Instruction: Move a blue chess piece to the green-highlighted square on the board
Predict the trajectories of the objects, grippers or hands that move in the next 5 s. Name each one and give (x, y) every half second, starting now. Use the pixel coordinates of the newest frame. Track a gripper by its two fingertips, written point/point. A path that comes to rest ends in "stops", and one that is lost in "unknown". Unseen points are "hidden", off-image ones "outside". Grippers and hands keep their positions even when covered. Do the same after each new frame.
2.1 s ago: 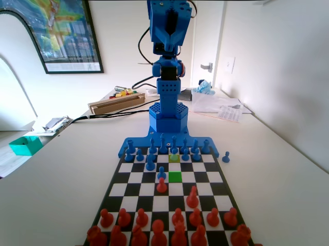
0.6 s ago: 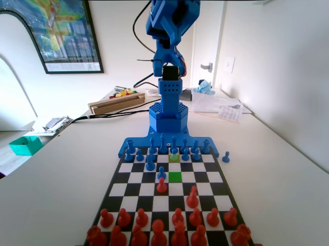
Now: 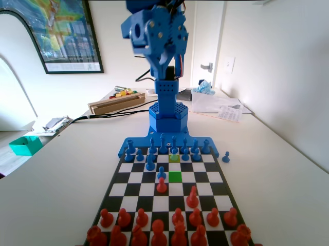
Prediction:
gripper: (156, 94)/(156, 94) (155, 124)/(155, 124) (162, 142)/(165, 141) (167, 152)/(172, 150) (171, 156)/(176, 155) (171, 159)/(175, 158) (170, 161)/(174, 160) (170, 162)/(174, 161) (169, 163)/(173, 161) (169, 164)/(172, 163) (169, 165)/(172, 165)

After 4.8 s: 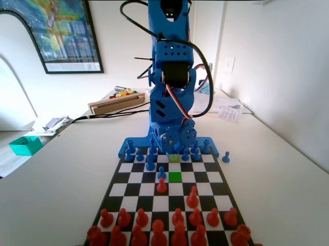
blue pawn: (174, 155) (175, 155) (173, 153) (173, 156) (173, 164) (174, 171) (174, 173) stops
gripper: (169, 166)/(172, 165) (171, 166)/(173, 165) (170, 164)/(170, 163) (168, 167)/(169, 166) (169, 177)/(170, 177) (169, 181)/(170, 181) (169, 182)/(170, 182) (169, 188)/(170, 188) (173, 186)/(174, 186) (171, 185)/(171, 185) (168, 185)/(172, 184)

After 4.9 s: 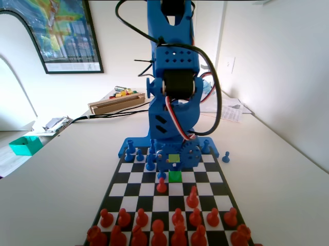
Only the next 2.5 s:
gripper: (170, 185)/(172, 184) (169, 188)/(177, 188) (174, 165)/(175, 165) (167, 94)/(167, 94) (166, 49)/(166, 49) (165, 65)/(165, 65)

